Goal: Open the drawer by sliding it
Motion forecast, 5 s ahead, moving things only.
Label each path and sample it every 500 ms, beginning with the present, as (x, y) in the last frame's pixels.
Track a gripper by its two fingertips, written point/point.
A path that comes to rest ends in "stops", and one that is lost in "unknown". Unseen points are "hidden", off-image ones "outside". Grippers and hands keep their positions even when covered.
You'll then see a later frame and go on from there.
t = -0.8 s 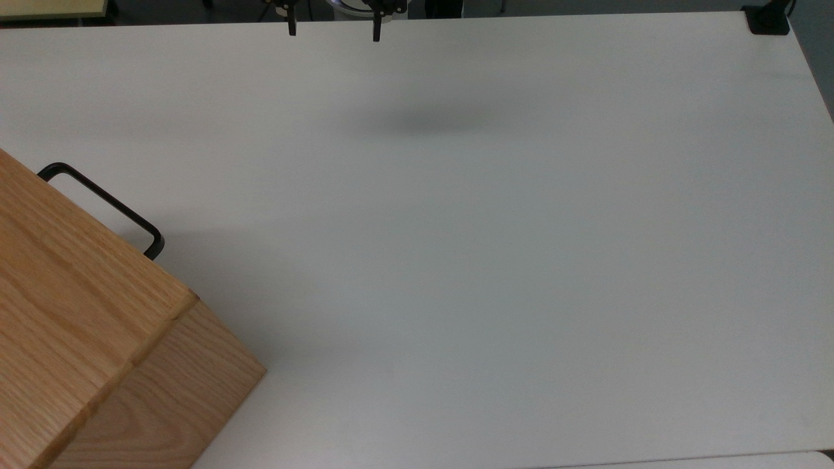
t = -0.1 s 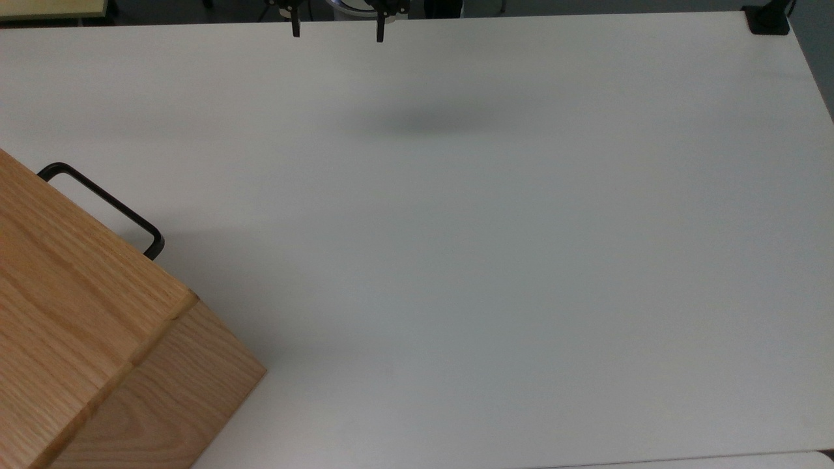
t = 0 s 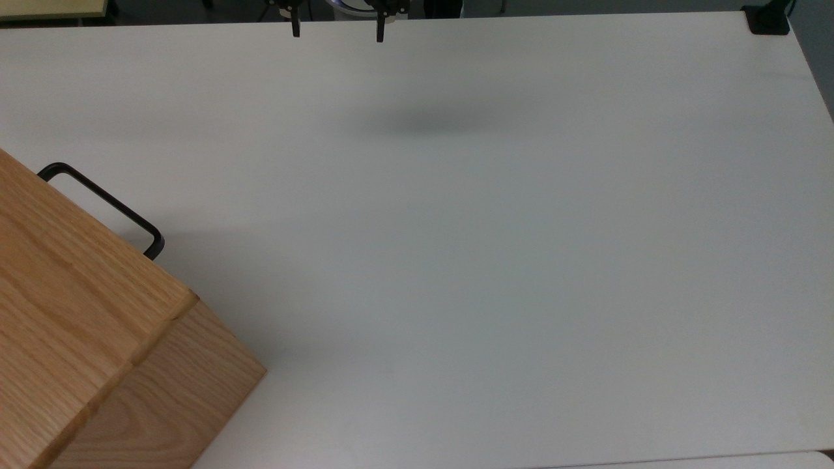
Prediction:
wooden drawer with black handle: (16, 310) (16, 310) (16, 310) (16, 310) (16, 310) (16, 310) (16, 310) (16, 310) (16, 310) (18, 308) (42, 284)
gripper: (300, 36)/(375, 41) (299, 37)/(374, 42) (299, 38)/(373, 45) (271, 64)/(333, 94) (209, 91)/(220, 110) (155, 115)/(145, 134) (113, 147)/(92, 165) (107, 166)/(85, 185) (109, 187)/(91, 205) (101, 193)/(91, 202) (124, 170)/(116, 180)

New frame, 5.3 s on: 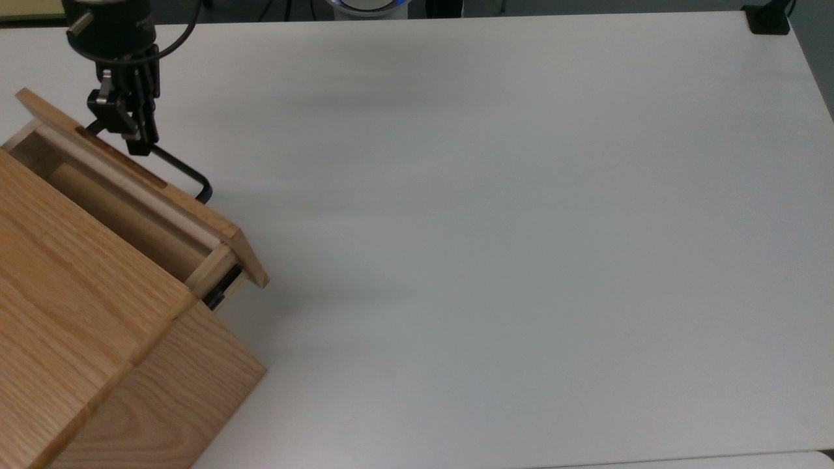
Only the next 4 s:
wooden drawer with black handle: (69, 259) (110, 220) (145, 187) (171, 164) (177, 158) stops
gripper: (147, 147)/(141, 157) (181, 114)/(176, 124) (215, 83)/(212, 94) (239, 61)/(237, 74) (237, 25)/(234, 62) outside/(278, 30) (320, 16)/(382, 40) (320, 55)/(392, 65) (297, 56)/(371, 56)

